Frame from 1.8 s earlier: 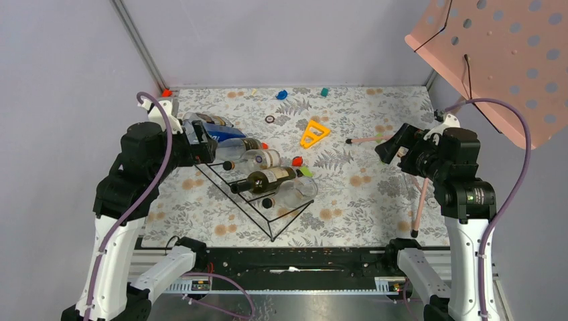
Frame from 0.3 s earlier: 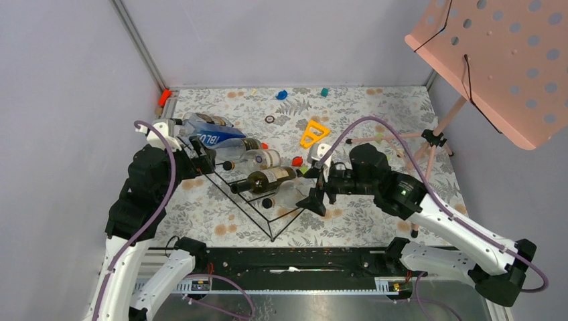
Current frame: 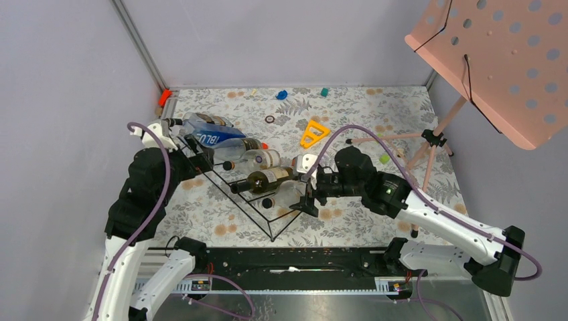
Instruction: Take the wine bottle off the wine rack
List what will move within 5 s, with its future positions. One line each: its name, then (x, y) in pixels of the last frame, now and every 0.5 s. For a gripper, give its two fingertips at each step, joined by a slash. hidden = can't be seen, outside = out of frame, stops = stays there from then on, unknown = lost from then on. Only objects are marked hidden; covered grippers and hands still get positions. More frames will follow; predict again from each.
black wire wine rack: (241, 177) (241, 177) (241, 177) (241, 177) (239, 177) (238, 177) (238, 177) (238, 175) (240, 172) (246, 164) (251, 155)
wide clear bottle with pale label: (294, 193) (293, 193) (293, 193) (293, 193) (289, 195) (288, 195) (288, 195) (288, 195) (287, 195) (283, 195) (279, 196)
clear bottle with white and gold label: (256, 160) (256, 160) (256, 160) (256, 160) (254, 162) (253, 162) (254, 162) (255, 161) (258, 160) (262, 158) (267, 156)
tall clear bottle with dark label: (231, 149) (231, 149) (231, 149) (231, 149) (229, 149) (228, 149) (229, 148) (230, 147) (234, 145) (243, 140) (252, 135)
blue glass bottle: (212, 134) (212, 134) (212, 134) (212, 134) (211, 134) (210, 134) (211, 133) (213, 131) (219, 127) (231, 120) (243, 113)
clear bottle with black and gold neck: (201, 122) (201, 122) (201, 122) (201, 122) (201, 122) (201, 121) (202, 121) (205, 120) (212, 116) (227, 108) (242, 101)
robot's left gripper: (184, 157)/(212, 149) (151, 162)/(172, 138) (157, 183)/(162, 157) (150, 175)/(155, 150) (153, 174)/(156, 151) (169, 163)/(177, 142) (183, 163)/(188, 143) (190, 163)/(194, 142) (186, 157)/(190, 136) (190, 154)/(194, 134) (203, 136)/(209, 117)
robot's right gripper: (289, 206)/(292, 179) (288, 234)/(287, 208) (279, 230)/(280, 207) (275, 228)/(276, 212) (268, 220)/(268, 219) (266, 221)/(266, 220) (265, 220)/(265, 219) (264, 220)/(264, 219) (264, 221)/(264, 220) (262, 222)/(262, 221) (251, 217)/(251, 217)

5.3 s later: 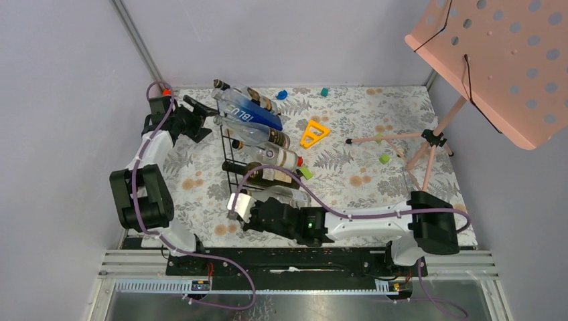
black wire wine rack: (254, 151) (249, 148) (246, 146) stops
wide clear bottle with pale label: (277, 197) (264, 195) (253, 194) (246, 194) stops
dark green wine bottle: (264, 175) (256, 171) (250, 169) (246, 168) stops
clear bottle with white and gold label: (269, 155) (266, 152) (262, 151) (258, 150) stops
clear bottle with black and gold neck: (249, 98) (257, 94) (262, 91) stops
robot's left gripper: (212, 129)/(219, 111) (215, 115)/(224, 100) (187, 125)/(199, 107) (139, 150)/(155, 124) (123, 164)/(139, 134) (124, 149)/(142, 120) (168, 111)/(187, 96) (204, 113)/(214, 107) (216, 125)/(222, 121) (217, 125)/(224, 120) (218, 115)/(223, 112)
robot's right gripper: (241, 210)/(241, 209) (220, 195)/(220, 195) (214, 193)/(215, 193) (206, 190)/(206, 189) (193, 201)/(203, 186) (199, 198)/(214, 173) (262, 172)/(280, 157) (292, 185)/(310, 171) (295, 188)/(313, 174) stops

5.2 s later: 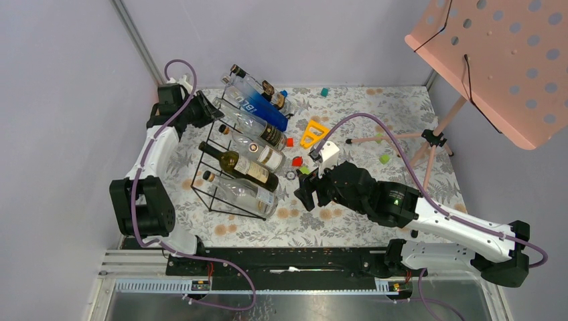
wide clear bottle with pale label: (244, 194) (246, 194) (247, 192) (248, 191) (246, 191) (241, 195) (234, 199) (232, 200) (231, 198) (228, 195) (227, 193)
clear bottle with white and gold label: (257, 151) (258, 149) (260, 148) (261, 147) (261, 148) (260, 152) stops
tall clear bottle with dark label: (255, 126) (256, 125) (258, 124) (260, 124) (262, 125) (264, 129) (268, 135) (272, 137) (274, 137) (273, 134) (272, 133)
blue glass bottle: (257, 104) (258, 103) (261, 102) (263, 102) (265, 103) (269, 107) (279, 113) (285, 116) stops
clear bottle with black and gold neck: (263, 90) (264, 90) (267, 89) (270, 89) (273, 90) (278, 94) (290, 102) (297, 105) stops
yellow plastic triangle: (313, 134) (313, 134) (313, 134) (313, 134) (313, 134) (313, 134) (320, 139) (326, 144) stops
small red cube: (289, 143) (289, 143) (289, 143) (290, 143) (291, 143) (293, 145) (299, 151) (304, 156) (307, 159) stops
robot's left gripper: (219, 116)/(223, 113) (221, 115)/(222, 115) (226, 112)/(227, 112) (228, 112)/(229, 112) (228, 112)/(230, 113) (229, 114)/(231, 116) (234, 116)/(236, 118) (244, 117)/(245, 120) (243, 115)/(244, 118) (240, 108)/(243, 113) (231, 99)/(239, 111)
robot's right gripper: (295, 192)/(313, 178) (295, 193)/(313, 179) (295, 195)/(313, 181) (296, 195)/(314, 181) (298, 199)/(315, 185) (299, 205)/(316, 191) stops

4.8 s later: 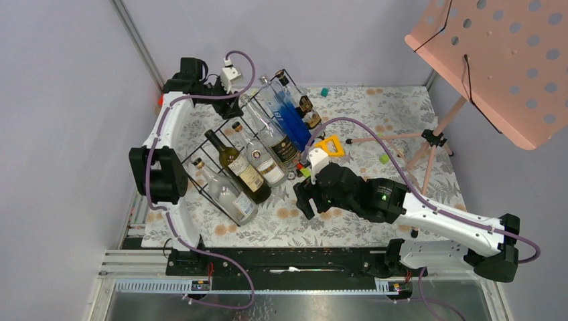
clear bottle with white and gold label: (262, 156) (262, 156) (262, 156) (262, 156) (262, 156) (262, 156) (262, 156) (262, 156) (266, 159) (277, 167) (288, 187)
robot's left gripper: (235, 101)/(242, 112) (227, 97)/(236, 111) (212, 91)/(234, 99) (187, 116)/(214, 110) (178, 154)/(205, 148) (176, 167)/(203, 160) (173, 174)/(200, 165) stops
robot's right gripper: (297, 204)/(315, 189) (297, 204)/(315, 189) (302, 183)/(323, 169) (283, 164)/(304, 148) (243, 150)/(262, 134) (227, 143)/(243, 130) (235, 139)/(247, 130) (237, 138)/(245, 132) (242, 139)/(249, 133) (263, 149)/(271, 143) (278, 170)/(286, 163)

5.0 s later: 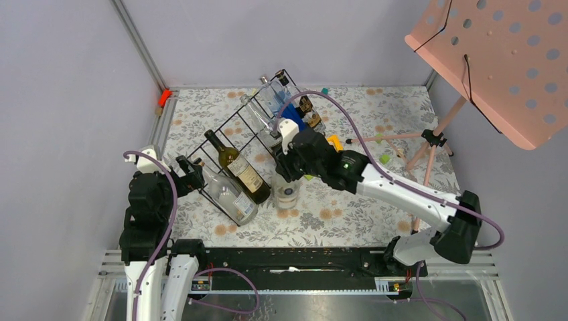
clear bottle with white and gold label: (286, 186) (307, 195) (325, 189) (357, 176) (385, 174) (386, 174) stops
robot's right gripper: (277, 168)/(284, 161) (302, 179)/(310, 173) (321, 169)/(331, 164) (361, 153)/(372, 152) (399, 151)/(409, 155) (394, 151)/(409, 157) (394, 146)/(418, 155) (404, 127)/(431, 136) (356, 126)/(383, 124) (270, 149)/(291, 136) (220, 169)/(236, 153)

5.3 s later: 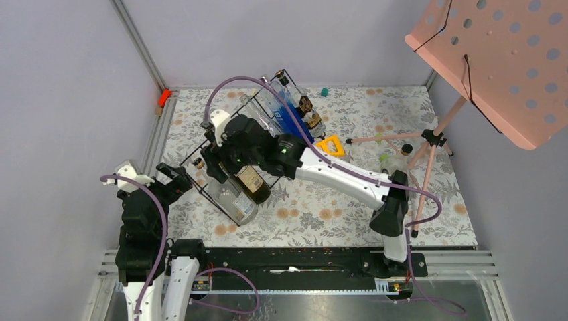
wide clear bottle with pale label: (227, 193) (227, 193) (227, 193) (227, 193) (227, 193) (228, 193) (230, 193) (234, 194) (239, 197) (246, 199) (254, 200)
robot's right gripper: (208, 173)/(223, 157) (200, 175)/(214, 159) (197, 173)/(210, 158) (196, 172)/(208, 159) (198, 172)/(204, 165) (197, 172)/(204, 165) (199, 171)/(206, 164) (206, 172)/(213, 165) (218, 176)/(224, 168) (229, 182)/(235, 173) (244, 180)/(251, 172)

